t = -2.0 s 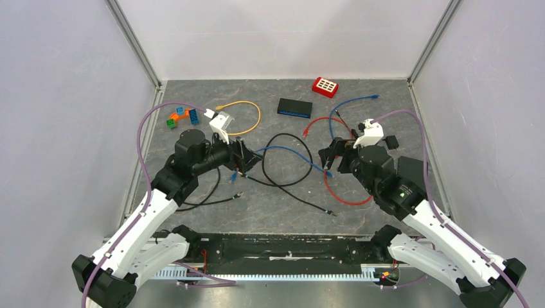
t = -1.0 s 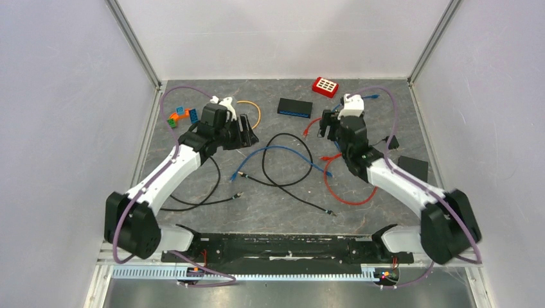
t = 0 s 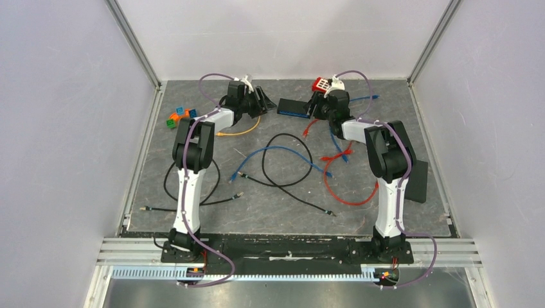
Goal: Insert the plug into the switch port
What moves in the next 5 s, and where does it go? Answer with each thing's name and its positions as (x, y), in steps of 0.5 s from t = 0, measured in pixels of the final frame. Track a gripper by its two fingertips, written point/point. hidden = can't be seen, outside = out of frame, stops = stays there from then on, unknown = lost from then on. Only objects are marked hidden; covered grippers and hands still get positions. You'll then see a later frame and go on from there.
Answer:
robot's left gripper: (268, 111)/(276, 106) (275, 108)/(282, 105) (280, 116)/(287, 113) (275, 131)/(283, 128) (255, 115)/(269, 113) (236, 153)/(251, 154) (235, 156)/(250, 157) (234, 155)/(248, 157) (233, 155)/(248, 156) (231, 154)/(246, 156) (222, 153)/(237, 155)
robot's right gripper: (305, 106)/(316, 108) (303, 106)/(312, 109) (303, 104)/(311, 105) (298, 105)/(305, 105) (322, 102)/(334, 102) (331, 131)/(343, 128) (316, 133)/(323, 121) (312, 136)/(312, 125) (306, 135)/(305, 125) stops

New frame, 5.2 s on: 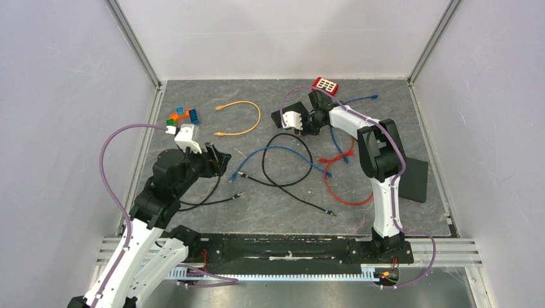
red ethernet cable: (330, 142) (327, 152) (324, 164) (323, 154) (322, 140) (320, 140) (319, 141) (317, 141) (316, 142) (317, 135) (323, 116)
blue ethernet cable: (348, 124) (348, 137) (348, 151) (352, 153) (357, 156) stops
red ethernet cable: (351, 180) (352, 183) (353, 186) (355, 189) stops
robot's left gripper: (214, 153)/(230, 154) (218, 160)/(233, 158) (226, 165)/(239, 161) (231, 153)/(244, 150) (238, 151)/(251, 149) (246, 132)/(259, 134) (245, 127)/(259, 129) (236, 143)/(250, 144) (234, 149)/(248, 150) stops
robot's right gripper: (303, 135)/(302, 131) (301, 142)/(301, 138) (304, 141)/(304, 141) (316, 117)/(316, 117) (326, 100)/(326, 100) (325, 93)/(325, 93) (331, 86)/(338, 80) (330, 120)/(339, 115) (333, 131)/(341, 128) (337, 132)/(337, 132) (352, 91)/(352, 91)

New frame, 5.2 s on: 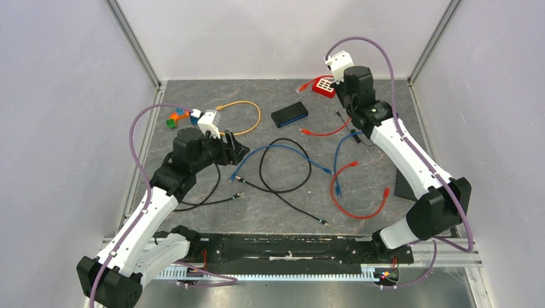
red ethernet cable: (325, 107) (308, 139) (301, 153) (301, 157) (300, 160) (298, 164) (298, 166) (297, 170) (295, 172) (298, 158) (300, 149)
robot's left gripper: (234, 146)/(248, 148) (250, 123)/(261, 137) (269, 128)/(276, 145) (271, 127)/(277, 142) (273, 134)/(273, 135) (270, 140)/(271, 141) (273, 137)/(273, 138) (274, 142)/(274, 143) (275, 143)/(275, 144) (263, 119)/(273, 128) (260, 101)/(268, 100)
robot's right gripper: (350, 88)/(350, 88) (329, 125)/(329, 125) (321, 140)/(321, 140) (320, 142)/(320, 142) (320, 147)/(320, 147) (310, 139)/(316, 132) (287, 147)/(288, 136) (279, 143)/(279, 136) (279, 143)/(279, 142) (294, 126)/(294, 126) (315, 121)/(315, 121)

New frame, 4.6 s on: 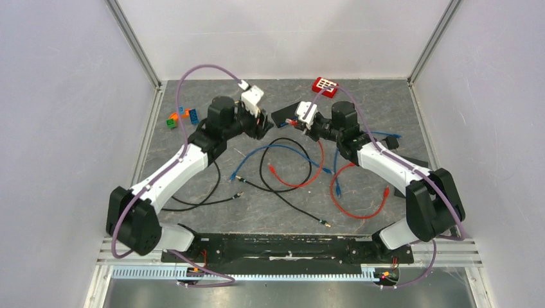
red ethernet cable: (299, 156) (300, 148) (296, 147) (292, 148) stops
robot's left gripper: (262, 115)/(272, 124) (260, 100)/(268, 99) (269, 108)/(275, 107) (274, 116)/(279, 115) (277, 120)/(282, 120) (277, 120)/(282, 120) (279, 122)/(283, 122) stops
robot's right gripper: (296, 124)/(296, 124) (316, 121)/(316, 121) (310, 129)/(310, 129) (304, 128)/(304, 128) (304, 131)/(304, 131) (298, 135)/(298, 135) (296, 137)/(296, 137) (296, 136)/(296, 136) (297, 135)/(297, 135) stops

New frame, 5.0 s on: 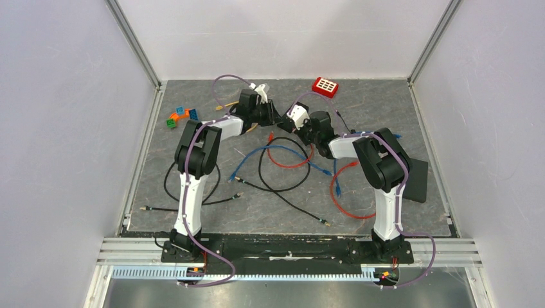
yellow ethernet cable: (239, 118) (239, 118) (239, 118) (238, 120) (236, 138) (236, 143) (236, 142) (236, 145) (236, 145) (247, 136) (272, 142)
robot's left gripper: (282, 122)/(285, 122) (278, 115)/(283, 115) (250, 120)/(256, 119) (245, 133)/(252, 133) (246, 142)/(246, 142) (250, 136)/(250, 136) (248, 135)/(252, 136) (241, 148)/(247, 150) (245, 149)/(248, 150) (251, 142)/(251, 142) (272, 157)/(272, 157)
robot's right gripper: (297, 131)/(297, 131) (300, 130)/(300, 130) (299, 131)/(304, 127) (307, 115)/(315, 109) (311, 124)/(319, 118) (316, 126)/(325, 122) (322, 135)/(331, 131) (323, 136)/(333, 131) (324, 135)/(333, 130) (321, 136)/(332, 131) (304, 124)/(316, 123)

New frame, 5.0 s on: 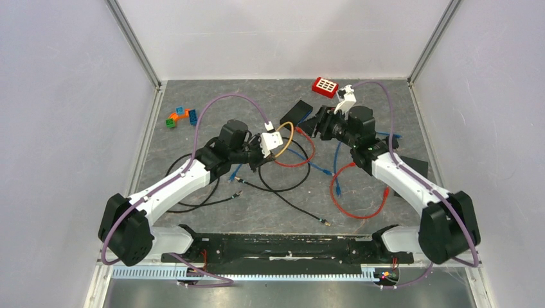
yellow ethernet cable: (274, 143) (284, 138) (292, 131) (312, 129) (312, 142) (309, 145) (312, 150) (312, 153) (304, 148) (297, 146) (290, 146)
robot's left gripper: (274, 158)/(274, 158) (277, 159)/(277, 159) (265, 128)/(272, 133) (254, 115)/(261, 112) (273, 136)/(277, 128) (282, 142)/(287, 133) (285, 148)/(289, 141) (287, 152)/(291, 144) (292, 146)/(292, 146) (291, 146)/(291, 146) (290, 151)/(290, 151)
robot's right gripper: (299, 124)/(310, 124) (288, 129)/(291, 130) (300, 111)/(300, 111) (314, 126)/(314, 126) (309, 142)/(309, 142) (306, 149)/(306, 149) (306, 154)/(306, 154) (307, 158)/(307, 158) (306, 162)/(309, 156) (304, 146)/(318, 137) (300, 134)/(316, 131)

